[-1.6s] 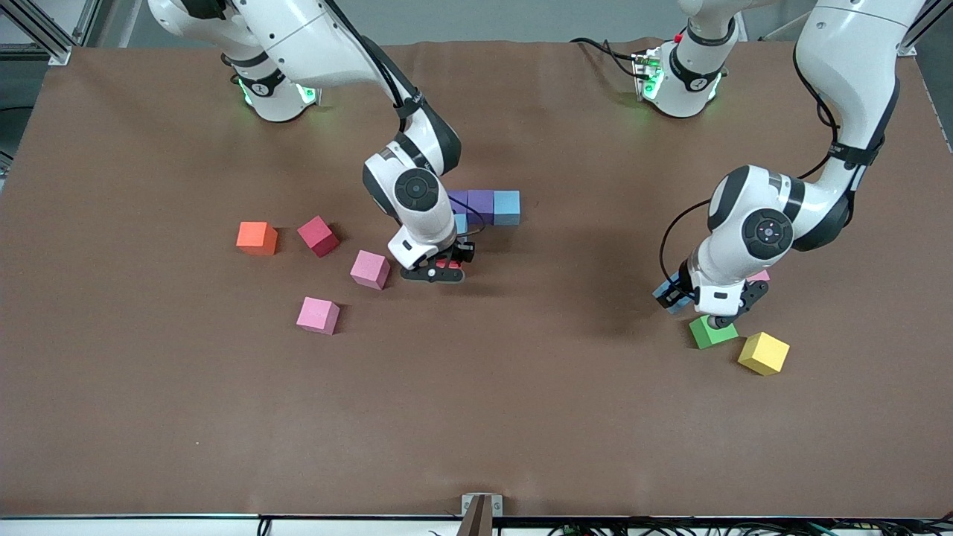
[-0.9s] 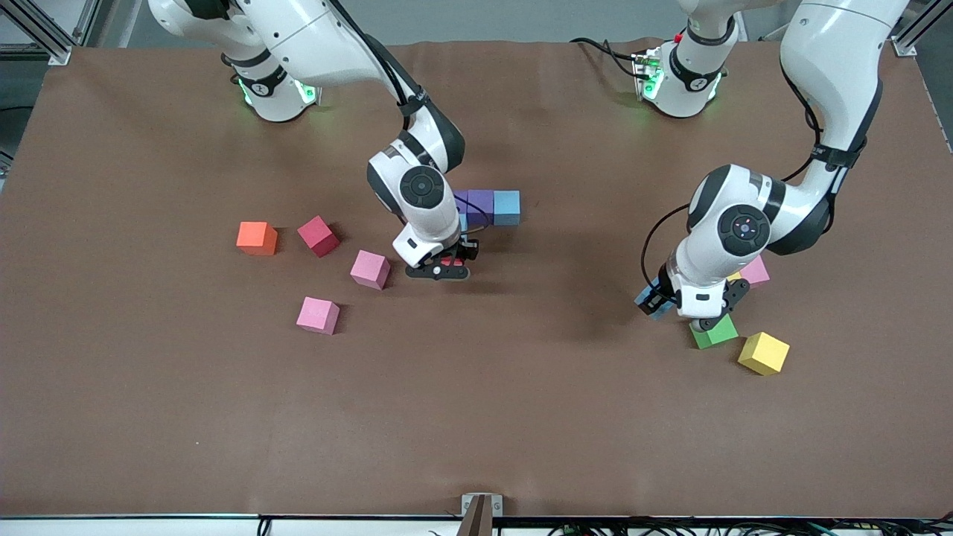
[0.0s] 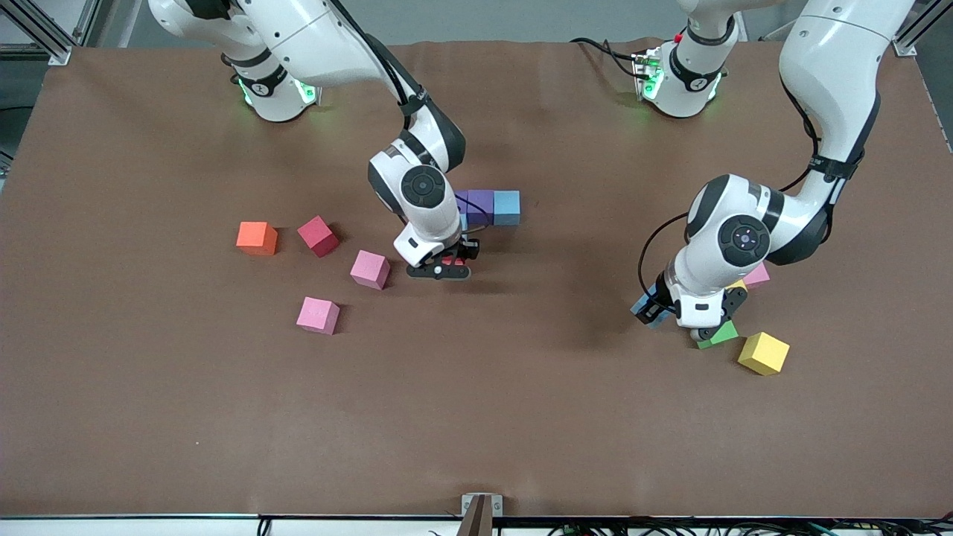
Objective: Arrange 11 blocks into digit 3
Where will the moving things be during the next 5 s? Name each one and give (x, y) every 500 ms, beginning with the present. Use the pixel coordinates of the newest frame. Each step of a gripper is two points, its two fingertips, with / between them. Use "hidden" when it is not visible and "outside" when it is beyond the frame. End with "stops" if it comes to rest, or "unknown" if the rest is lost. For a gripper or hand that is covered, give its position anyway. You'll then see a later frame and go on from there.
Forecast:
light blue block: (651, 308) (651, 308) (651, 308) (651, 308) (648, 308) (629, 309) (606, 309) (582, 310) (537, 297) (502, 281) (488, 270)
robot's left gripper: (643, 314)/(660, 296) (642, 314)/(659, 296) (642, 315)/(659, 296) (643, 315)/(659, 296) (641, 315)/(657, 296) (630, 314)/(643, 293) (609, 310)/(617, 286) (591, 325)/(589, 300) (532, 306)/(530, 282) (497, 293)/(496, 269) (483, 278)/(483, 254)
robot's right gripper: (440, 260)/(462, 260) (440, 259)/(462, 259) (440, 258)/(462, 259) (440, 257)/(462, 258) (440, 257)/(462, 257) (440, 256)/(463, 256) (432, 254)/(470, 255) (401, 259)/(442, 264) (342, 266)/(381, 276) stops

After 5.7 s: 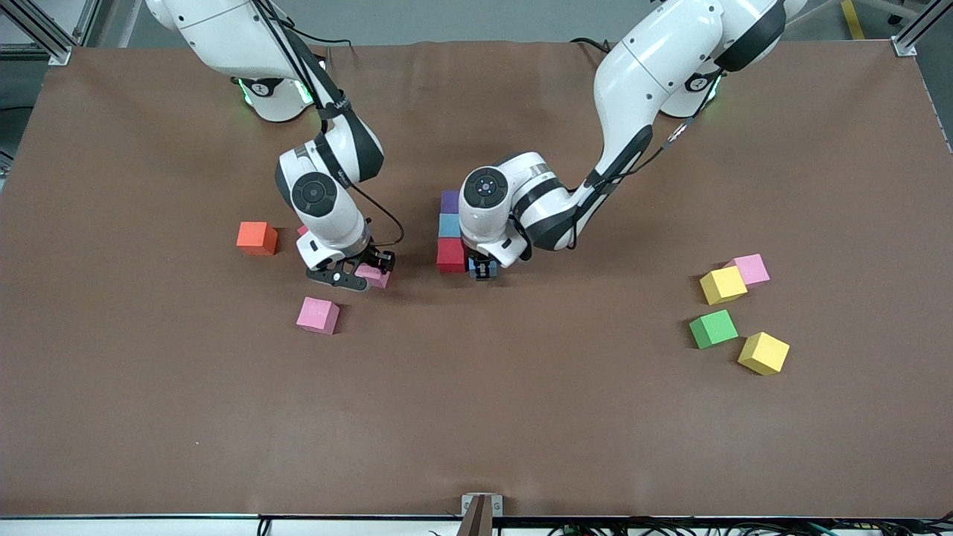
pink block: (374, 271) (382, 274) (392, 277) (407, 277) (424, 280) (441, 284) (450, 283) stops
robot's left gripper: (480, 272)/(479, 249) (478, 270)/(477, 247) (476, 269)/(475, 241) (480, 273)/(480, 237) (491, 268)/(493, 231) (548, 299)/(551, 259) (627, 311)/(634, 270) (679, 326)/(699, 290) (684, 331)/(719, 308) (708, 337)/(747, 322) (705, 341)/(743, 328)
robot's right gripper: (357, 264)/(384, 270) (368, 266)/(388, 270) (373, 271)/(392, 274) (391, 270)/(412, 273) (420, 281)/(441, 282) (432, 289)/(452, 289) (438, 285)/(459, 285) stops

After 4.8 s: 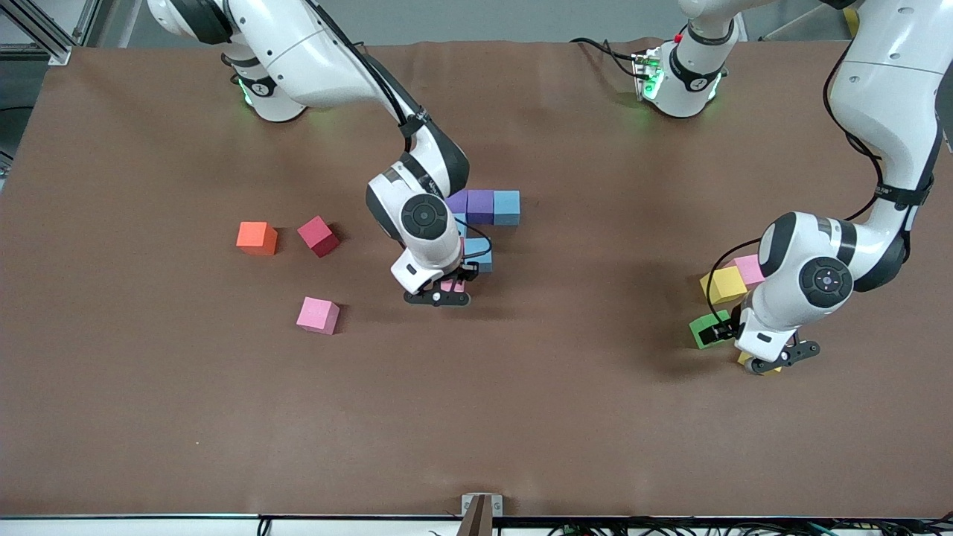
green block: (713, 329) (713, 329) (713, 329) (713, 329) (709, 331) (661, 319) (614, 308) (569, 296) (536, 277) (514, 264) (508, 260)
pink block: (317, 316) (317, 316) (317, 316) (317, 316) (317, 316) (317, 316) (317, 316) (318, 316) (323, 315) (338, 315) (366, 316)
robot's left gripper: (709, 339)/(747, 327) (704, 341)/(742, 328) (700, 338)/(737, 326) (701, 337)/(731, 327) (708, 339)/(730, 329) (680, 342)/(696, 324) (628, 331)/(634, 308) (571, 306)/(573, 282) (532, 285)/(530, 262) (516, 271)/(514, 249) (510, 268)/(508, 246)
robot's right gripper: (438, 280)/(459, 281) (439, 278)/(460, 279) (439, 278)/(460, 279) (430, 274)/(464, 276) (415, 279)/(455, 282) (328, 301)/(369, 314) (291, 316)/(330, 329) (297, 311)/(334, 321) (306, 312)/(329, 318) (326, 309)/(347, 313) (357, 311)/(379, 314)

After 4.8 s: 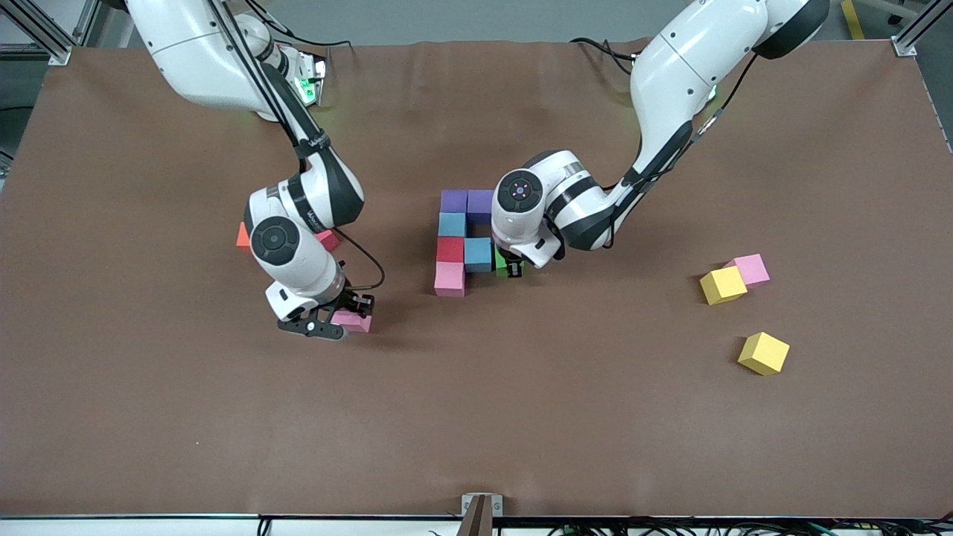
pink block: (353, 316) (380, 317) (404, 318) (427, 318) (435, 317) (443, 316) (448, 316) (447, 315) (446, 313) stops
robot's left gripper: (512, 269)/(510, 247) (509, 267)/(507, 246) (509, 272)/(507, 238) (512, 274)/(513, 237) (535, 278)/(540, 239) (607, 313)/(617, 273) (697, 338)/(714, 300) (738, 352)/(755, 317) (759, 355)/(777, 322) (767, 368)/(783, 335) (760, 371)/(775, 340)
robot's right gripper: (342, 311)/(363, 314) (368, 313)/(390, 316) (392, 320)/(414, 323) (415, 317)/(437, 316) (427, 312)/(450, 311) (431, 312)/(453, 313) (436, 313)/(457, 314) (435, 312)/(457, 313) (433, 309)/(454, 311) (438, 305)/(459, 306) (439, 304)/(461, 305)

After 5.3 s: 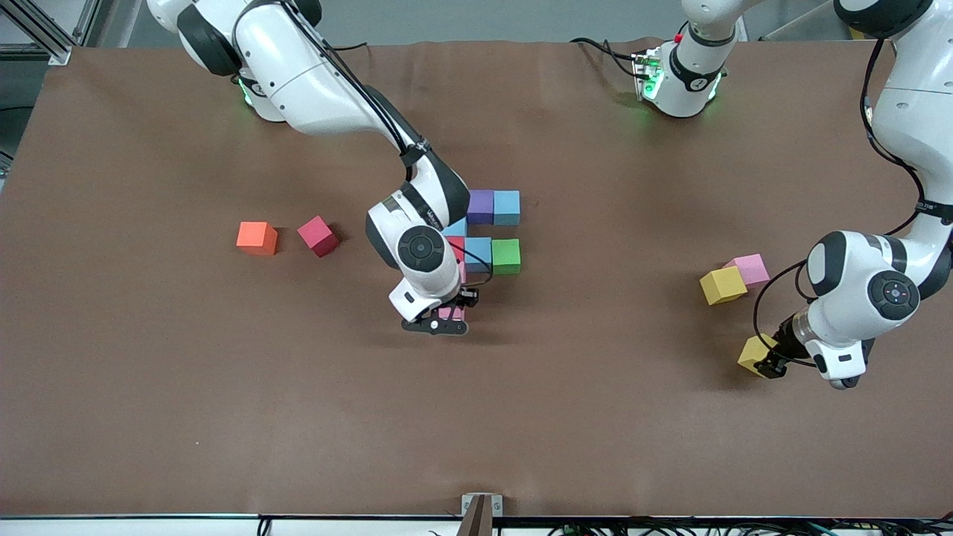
yellow block: (761, 354) (737, 363) (654, 362) (583, 341) (535, 320) (504, 317) (491, 313) (486, 312) (480, 311) stops
robot's left gripper: (761, 368)/(771, 347) (742, 376)/(748, 353) (657, 375)/(660, 349) (585, 355)/(586, 331) (534, 330)/(536, 307) (503, 326)/(504, 303) (490, 323)/(492, 300) (481, 321)/(483, 299) (478, 322)/(479, 299) (475, 328)/(477, 293) (476, 330)/(477, 292)
robot's right gripper: (437, 305)/(460, 306) (426, 307)/(466, 309) (398, 317)/(440, 320) (283, 335)/(330, 338) (170, 317)/(220, 320) (113, 291)/(167, 291) (95, 273)/(152, 271) (70, 227)/(131, 227) (70, 224)/(131, 224) (65, 224)/(127, 224) (45, 215)/(110, 215)

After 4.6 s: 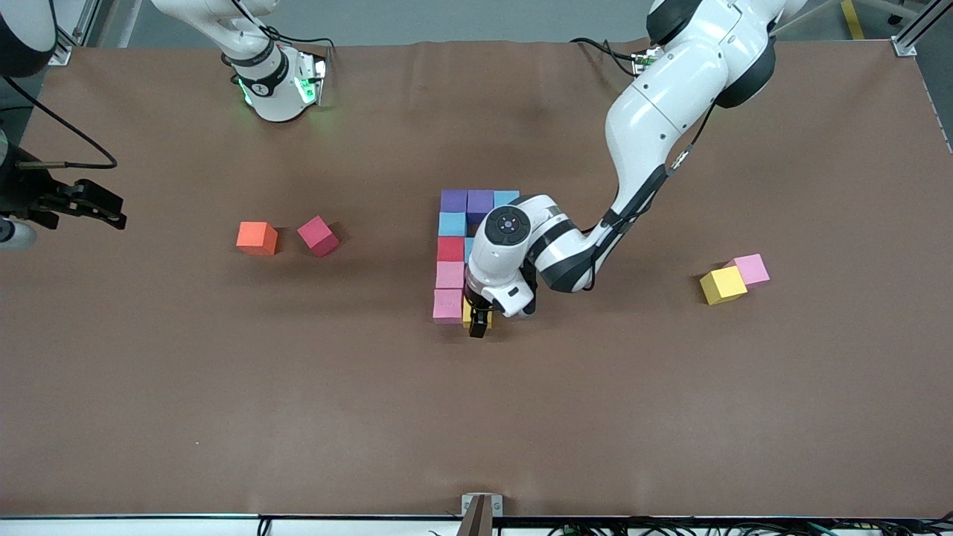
yellow block: (724, 284) (724, 284) (724, 284) (724, 284) (724, 284) (724, 284) (724, 284) (723, 285) (720, 288) (692, 298) (636, 314)
robot's left gripper: (474, 330)/(476, 294) (478, 327)/(479, 289) (537, 336)/(536, 293) (659, 334)/(653, 289) (716, 308)/(705, 267) (729, 301)/(716, 262) (741, 299)/(729, 261) (735, 299)/(722, 262) (729, 298)/(720, 268) (708, 309)/(703, 285) (638, 326)/(638, 301)
robot's right gripper: (58, 223)/(121, 223) (52, 215)/(115, 215) (54, 213)/(113, 213) (57, 211)/(118, 211) (52, 210)/(114, 211) (45, 209)/(106, 211) (53, 208)/(113, 210) (40, 188)/(103, 189) (32, 170)/(96, 172) stops

